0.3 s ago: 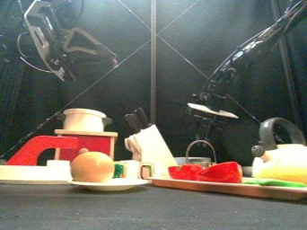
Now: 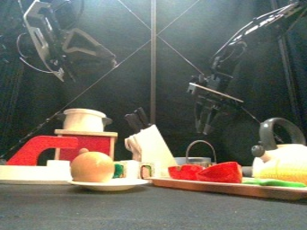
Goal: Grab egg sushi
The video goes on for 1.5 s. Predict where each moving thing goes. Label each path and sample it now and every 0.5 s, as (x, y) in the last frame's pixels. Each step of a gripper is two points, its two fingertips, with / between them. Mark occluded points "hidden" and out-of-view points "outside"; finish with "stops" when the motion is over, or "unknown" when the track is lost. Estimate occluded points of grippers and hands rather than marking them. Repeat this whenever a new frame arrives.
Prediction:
right gripper: (199, 133)/(206, 134) (205, 144)/(226, 149) (207, 164)/(232, 168) (210, 169)/(233, 172)

